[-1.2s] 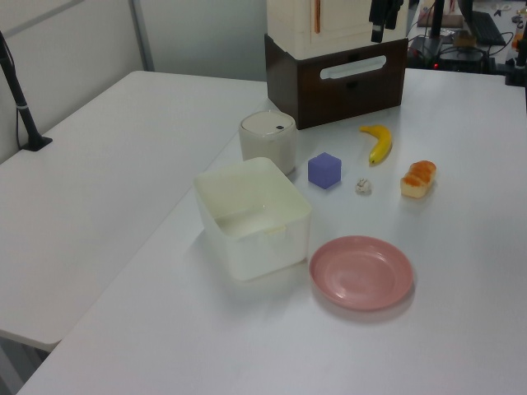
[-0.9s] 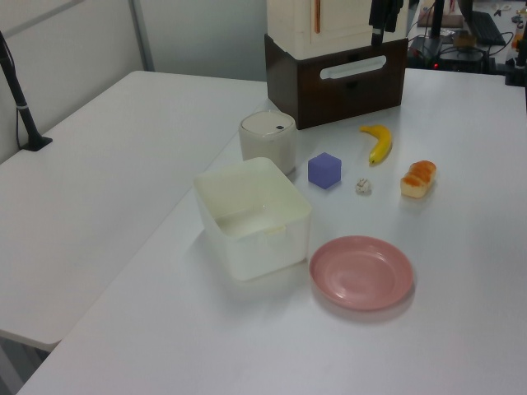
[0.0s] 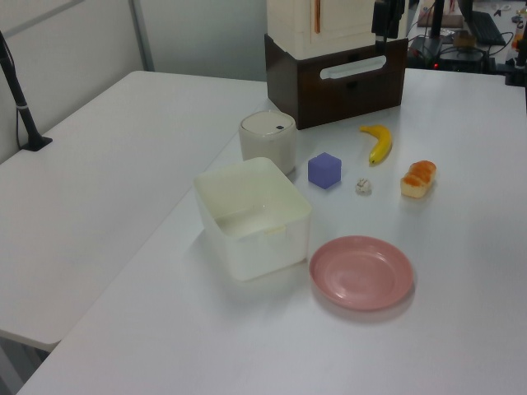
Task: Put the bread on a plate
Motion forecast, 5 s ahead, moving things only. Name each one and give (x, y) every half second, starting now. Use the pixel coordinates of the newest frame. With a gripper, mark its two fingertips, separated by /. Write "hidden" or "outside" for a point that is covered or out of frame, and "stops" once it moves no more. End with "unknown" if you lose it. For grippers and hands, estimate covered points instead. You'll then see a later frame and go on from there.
toasted bread loaf: (418, 179) (418, 179) (418, 179) (418, 179) (418, 179) (418, 179) (418, 179) (413, 176) (401, 166) (384, 171) (370, 209)
gripper: (393, 41)/(382, 55) (401, 73)/(396, 90) (411, 107)/(412, 129) (422, 116)/(437, 141) (420, 137)/(446, 158) (417, 151)/(445, 170) (411, 161)/(438, 178) (419, 168)/(425, 172) (410, 157)/(412, 159) (394, 160)/(393, 162) (384, 221)/(384, 224)

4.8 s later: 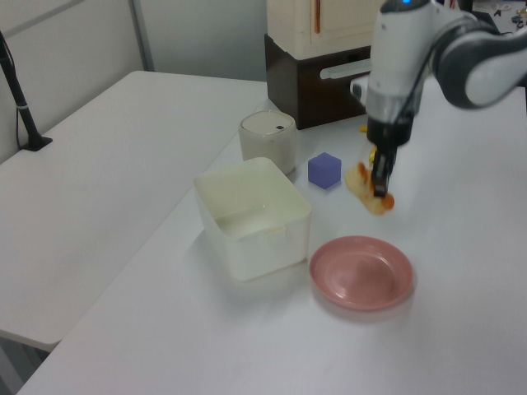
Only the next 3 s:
toasted bread loaf: (369, 188) (369, 248) (350, 270) stops
gripper: (382, 193)/(381, 195) (384, 246)/(383, 252) (377, 197)/(368, 227) (379, 113)/(371, 139) (387, 47)/(371, 62) (393, 34)/(376, 48) (393, 32)/(377, 47)

